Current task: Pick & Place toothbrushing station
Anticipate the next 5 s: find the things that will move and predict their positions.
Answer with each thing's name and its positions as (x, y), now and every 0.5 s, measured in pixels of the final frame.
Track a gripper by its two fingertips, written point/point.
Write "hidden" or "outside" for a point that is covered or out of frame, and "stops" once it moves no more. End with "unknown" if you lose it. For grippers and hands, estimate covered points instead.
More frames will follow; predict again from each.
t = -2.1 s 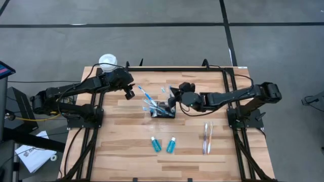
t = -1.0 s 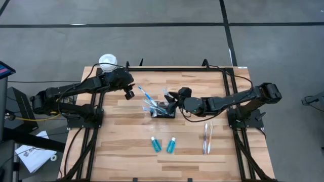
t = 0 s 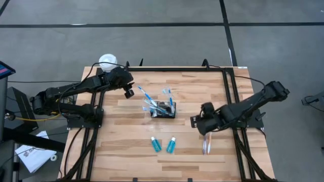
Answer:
purple toothbrush: (205, 139) (205, 139) (205, 139) (202, 136) (194, 129) (185, 113) (176, 95) (172, 92) (169, 95) (169, 100) (170, 101)
robot's right gripper: (195, 118)/(201, 117) (199, 133)/(206, 132) (200, 135)/(207, 134) (202, 134)/(207, 134) (196, 129)/(196, 129) (184, 101)/(184, 101) (177, 85)/(177, 85) (171, 89)/(171, 89) (170, 90)/(170, 90) (168, 97)/(168, 97) (169, 95)/(171, 93)

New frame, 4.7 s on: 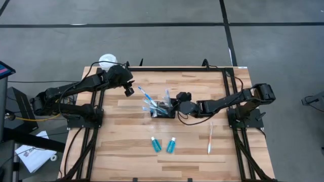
orange toothbrush: (210, 138) (210, 138) (210, 138) (210, 138) (210, 138) (210, 138) (201, 120) (191, 102) (182, 87) (176, 87) (171, 89)
robot's right gripper: (169, 99)/(169, 99) (172, 91)/(176, 88) (198, 104)/(203, 103) (201, 128)/(209, 127) (208, 131)/(216, 131) (206, 133)/(211, 133) (205, 131)/(206, 131) (190, 104)/(190, 104) (184, 82)/(184, 82) (181, 81)/(181, 81) (170, 85)/(170, 85)

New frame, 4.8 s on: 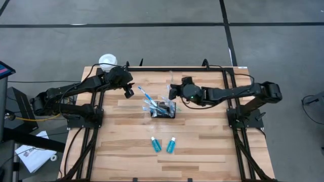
orange toothbrush: (172, 87) (170, 93) (169, 98) (170, 97) stops
robot's left gripper: (132, 79)/(134, 83) (132, 79)/(134, 83) (132, 79)/(134, 83) (132, 79)/(134, 83) (132, 79)/(134, 83) (135, 84)/(137, 87) (130, 87)/(131, 91) (128, 86)/(129, 90) (128, 86)/(129, 90) (128, 87)/(129, 90) (125, 93)/(126, 96)
robot's right gripper: (171, 85)/(171, 85) (169, 89)/(169, 89) (167, 97)/(167, 97) (168, 92)/(169, 92) (169, 92)/(173, 90) (174, 108)/(178, 106) (169, 149)/(174, 149) (166, 152)/(173, 154) (170, 145)/(178, 147) (167, 141)/(175, 143) (165, 146)/(172, 148)

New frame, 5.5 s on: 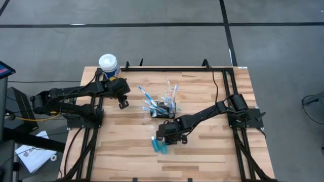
small teal mouthwash bottle: (155, 144) (143, 144) (143, 144) (143, 144) (143, 144) (143, 144) (143, 144) (143, 144) (144, 143) stops
robot's left gripper: (125, 93)/(127, 96) (126, 93)/(127, 96) (129, 96)/(130, 100) (135, 121)/(137, 123) (148, 133)/(152, 136) (142, 143)/(147, 146) (140, 141)/(146, 143) (140, 142)/(146, 145) (141, 143)/(148, 146) (138, 142)/(147, 145) (144, 144)/(147, 145)
robot's right gripper: (167, 144)/(167, 144) (165, 137)/(165, 137) (160, 134)/(167, 134) (181, 120)/(186, 115) (182, 120)/(185, 115) (183, 121)/(185, 115) (184, 122)/(185, 115) (184, 122)/(185, 115) (184, 121)/(185, 115) stops

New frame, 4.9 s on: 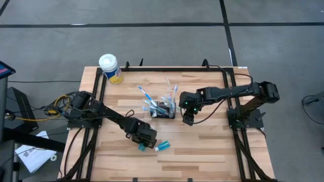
small teal mouthwash bottle: (143, 144) (148, 131) (152, 118) (158, 112) (162, 109) (159, 99) (164, 106) stops
robot's left gripper: (142, 143)/(147, 145) (146, 143)/(148, 143) (153, 123)/(155, 123) (159, 111)/(160, 111) (162, 108)/(163, 108) (159, 98)/(160, 99) (164, 105)/(165, 106) (163, 104)/(166, 107) (165, 100)/(171, 106) (148, 84)/(154, 90) (138, 88)/(143, 95)
robot's right gripper: (183, 119)/(185, 114) (183, 118)/(185, 113) (183, 117)/(185, 112) (182, 116)/(184, 112) (182, 115)/(184, 111) (182, 116)/(184, 111) (182, 116)/(184, 112) (182, 116)/(184, 112) (182, 116)/(184, 112) (182, 131)/(183, 127) (163, 142)/(164, 139)

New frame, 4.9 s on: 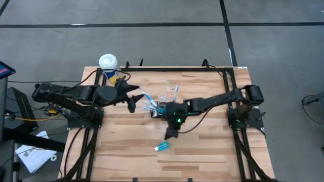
small teal mouthwash bottle: (163, 146) (163, 146) (163, 146) (161, 150) (160, 150) (160, 149) (159, 148) (159, 148) (159, 148) (159, 148) (157, 155)
robot's left gripper: (140, 86)/(144, 94) (134, 93)/(138, 101) (135, 100)/(139, 106) (134, 100)/(139, 107) (135, 110)/(138, 117) (134, 118)/(137, 124) stops
robot's right gripper: (165, 139)/(166, 135) (159, 147)/(159, 142) (164, 145)/(163, 140) (165, 150)/(164, 145) (163, 151)/(163, 146) (159, 145)/(159, 141) (154, 139)/(154, 135) (156, 153)/(156, 147) (159, 149)/(160, 144) (159, 151)/(160, 146) (159, 149)/(159, 148)

